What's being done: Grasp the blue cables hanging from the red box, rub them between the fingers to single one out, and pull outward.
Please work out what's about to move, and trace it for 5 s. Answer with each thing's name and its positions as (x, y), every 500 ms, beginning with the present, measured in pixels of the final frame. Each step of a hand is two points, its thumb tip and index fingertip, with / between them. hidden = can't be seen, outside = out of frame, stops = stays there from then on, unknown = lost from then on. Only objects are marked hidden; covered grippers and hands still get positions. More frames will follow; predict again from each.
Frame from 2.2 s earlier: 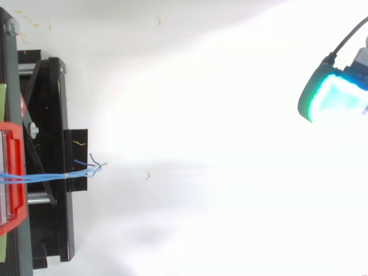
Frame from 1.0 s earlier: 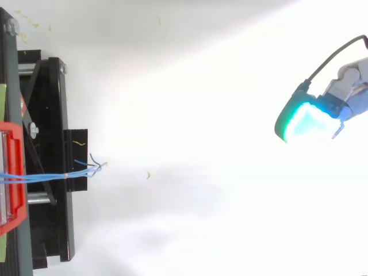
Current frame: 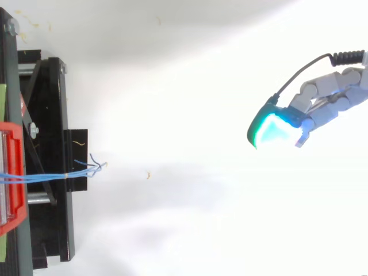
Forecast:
bundle of blue cables: (55, 176) (55, 176) (55, 176) (55, 176) (55, 176) (55, 176) (54, 177) (52, 182) (55, 184) (55, 184) (49, 184)
five-fingered robot hand: (354, 212)/(266, 153) (311, 192)/(227, 149) (279, 168)/(209, 127) (228, 159)/(171, 119) (169, 171)/(119, 132) (144, 186)/(97, 148) (120, 198)/(78, 167) (105, 208)/(74, 181) (112, 205)/(89, 184) (115, 199)/(96, 181) (117, 206)/(98, 185)

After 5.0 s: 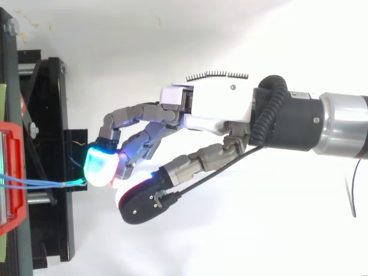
bundle of blue cables: (49, 184) (50, 185) (49, 190) (48, 198) (47, 197) (48, 197) (50, 196) (52, 197) (55, 197) (59, 192) (62, 189)
five-fingered robot hand: (117, 206)/(98, 185) (107, 200)/(75, 179) (100, 212)/(60, 192) (101, 223)/(58, 207) (102, 222)/(58, 205) (103, 216)/(58, 202) (103, 210)/(59, 199) (103, 211)/(59, 201) (101, 214)/(57, 204) (103, 214)/(65, 203) (100, 218)/(61, 205)

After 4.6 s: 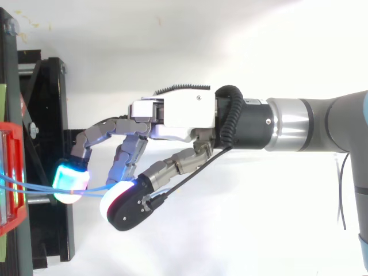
bundle of blue cables: (60, 191) (62, 188) (65, 184) (66, 177) (68, 169) (69, 164) (71, 162) (72, 162) (73, 164) (75, 167) (77, 171)
five-fingered robot hand: (103, 214)/(67, 202) (99, 220)/(60, 205) (101, 214)/(67, 200) (99, 205)/(73, 192) (95, 194)/(77, 181) (92, 186)/(79, 173) (89, 182)/(79, 172) (82, 178)/(77, 175) (76, 178)/(73, 178) (82, 180)/(76, 179) (87, 185)/(81, 182)

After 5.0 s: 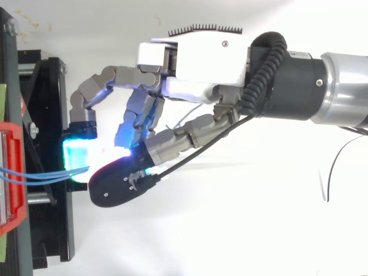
five-fingered robot hand: (87, 185)/(81, 182) (88, 184)/(79, 180) (90, 185)/(79, 179) (96, 189)/(79, 178) (101, 195)/(80, 178) (98, 192)/(84, 178) (97, 193)/(84, 179) (96, 193)/(87, 181) (95, 192)/(90, 180) (95, 191)/(90, 179) (99, 195)/(89, 178)

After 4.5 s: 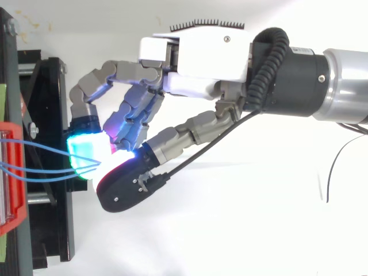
five-fingered robot hand: (95, 191)/(90, 179) (99, 195)/(89, 178) (103, 198)/(87, 178) (107, 202)/(86, 178) (98, 191)/(88, 179) (95, 187)/(88, 178) (98, 188)/(87, 178) (102, 190)/(85, 177) (106, 195)/(86, 177) (107, 200)/(86, 177) (104, 197)/(87, 178)

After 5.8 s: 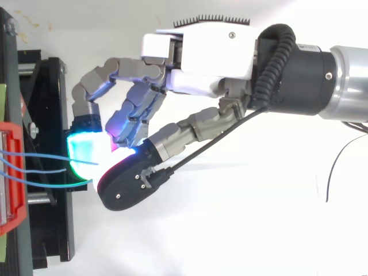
bundle of blue cables: (64, 170) (63, 170) (63, 170) (64, 170) (63, 158) (63, 144) (64, 143) (65, 150) (65, 160) (64, 163) (64, 164)
five-fingered robot hand: (96, 189)/(90, 179) (93, 187)/(91, 180) (94, 189)/(90, 181) (96, 187)/(92, 179) (104, 157)/(102, 153) (115, 118)/(117, 117) (133, 115)/(135, 113) (148, 147)/(149, 142) (147, 191)/(147, 182) (147, 203)/(148, 193) (147, 209)/(149, 198)

